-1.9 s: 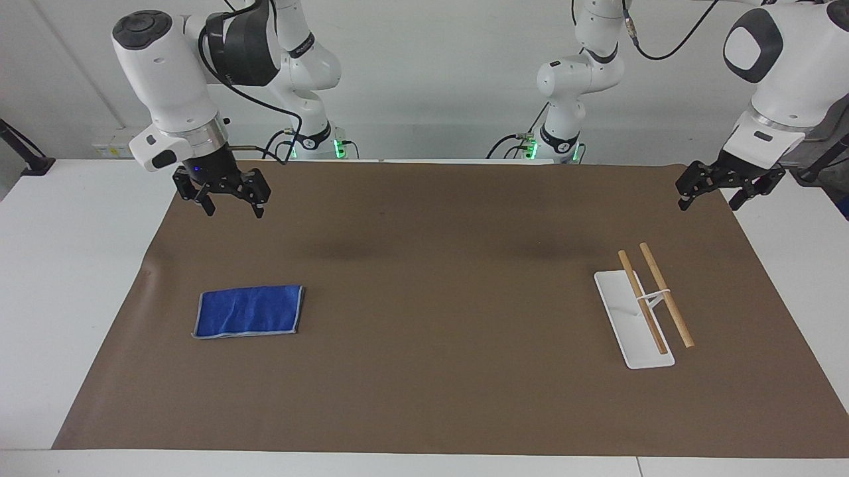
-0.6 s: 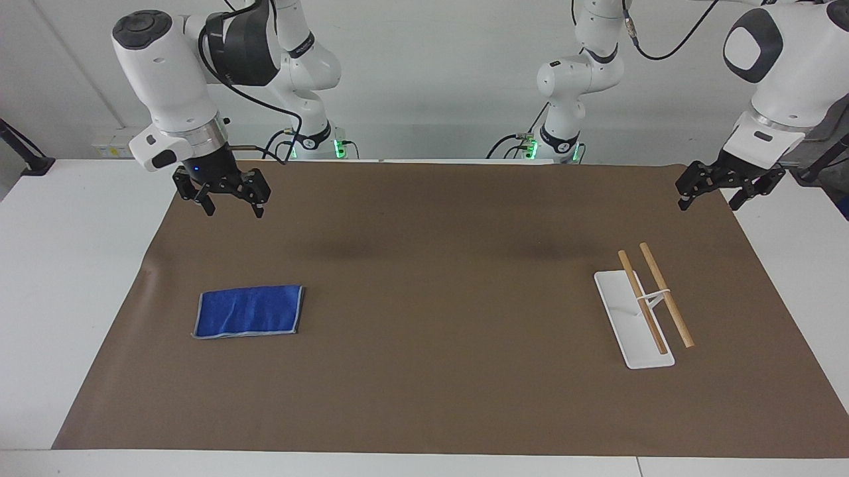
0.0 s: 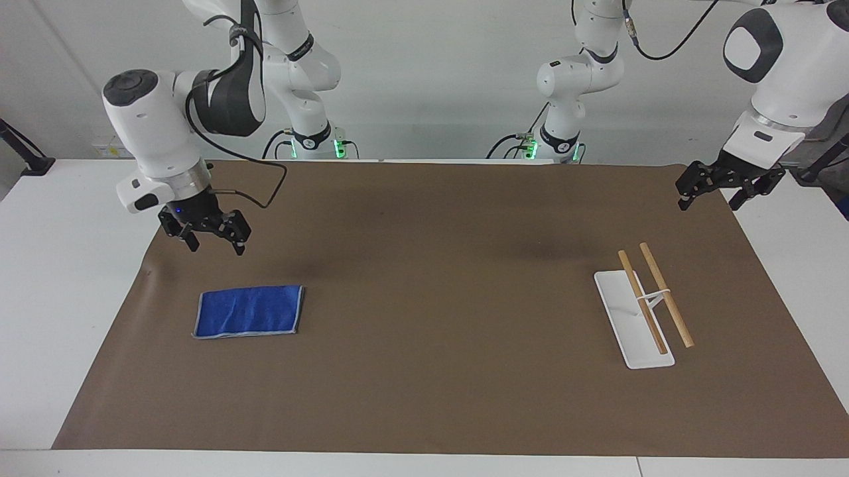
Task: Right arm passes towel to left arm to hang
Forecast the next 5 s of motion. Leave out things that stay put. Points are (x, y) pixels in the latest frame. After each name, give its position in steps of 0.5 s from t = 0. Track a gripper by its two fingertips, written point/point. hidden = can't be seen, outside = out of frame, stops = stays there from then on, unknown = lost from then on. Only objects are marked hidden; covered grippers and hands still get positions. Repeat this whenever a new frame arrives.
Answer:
blue towel: (248, 311) (248, 311) (248, 311) (248, 311) (250, 312) (253, 313) (293, 301) (358, 281) (427, 260) (461, 246) (473, 240)
robot's left gripper: (685, 207)/(732, 206) (685, 207)/(732, 206) (685, 207)/(732, 206) (685, 207)/(732, 206) (686, 206)/(733, 206) (682, 206)/(729, 206) (667, 214)/(705, 210) (636, 230)/(655, 221) (566, 250)/(567, 234) (529, 256)/(520, 237) (496, 244)/(485, 225)
robot's right gripper: (197, 246)/(239, 250) (204, 286)/(243, 290) (219, 300)/(256, 304) (228, 309)/(263, 313) (232, 312)/(261, 314) (248, 306)/(249, 306) (276, 290)/(277, 290) (356, 265)/(357, 265) (413, 249)/(414, 249) (453, 234)/(453, 234) (463, 230)/(464, 230)

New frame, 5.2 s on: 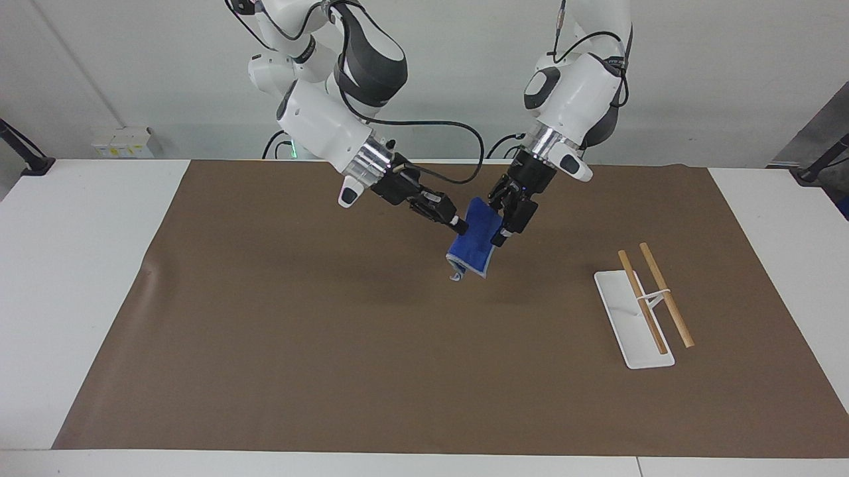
blue towel: (475, 238) (474, 240) (474, 240) (485, 253) (555, 274) (610, 285) (656, 291) (676, 297) (658, 303) (649, 306) (649, 306)
robot's left gripper: (497, 245)/(485, 225) (495, 246)/(486, 230) (488, 241)/(487, 240) (504, 248)/(504, 248) (585, 275)/(585, 274) (669, 286)/(668, 285) (736, 292)/(736, 292) (730, 297)/(729, 297) (697, 297)/(695, 295) (708, 299)/(696, 286) (727, 284)/(727, 270)
robot's right gripper: (463, 230)/(463, 230) (462, 232)/(462, 232) (460, 233)/(461, 233) (447, 238)/(455, 238) (348, 247)/(380, 251) (306, 242)/(345, 248) (273, 237)/(315, 241) (236, 226)/(280, 229) (217, 212)/(261, 216) stops

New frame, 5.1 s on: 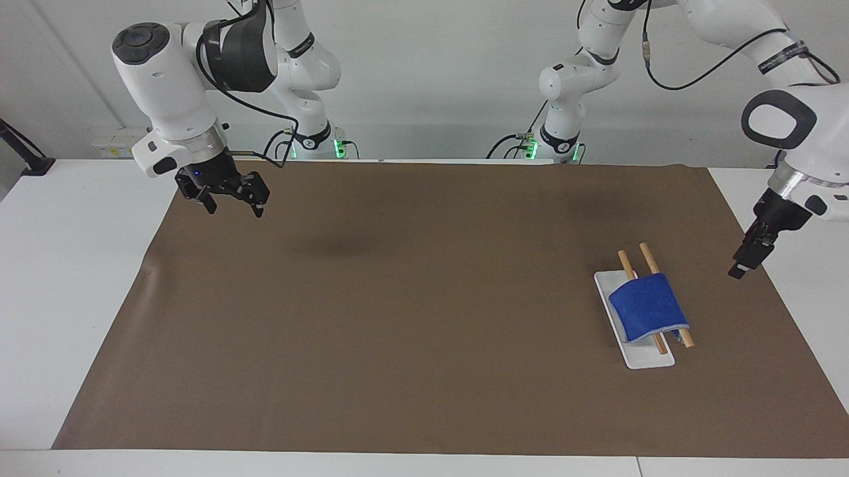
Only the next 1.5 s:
robot's left gripper: (734, 276)/(738, 261) (718, 250)/(732, 236) (671, 223)/(694, 215) (663, 212)/(692, 206)

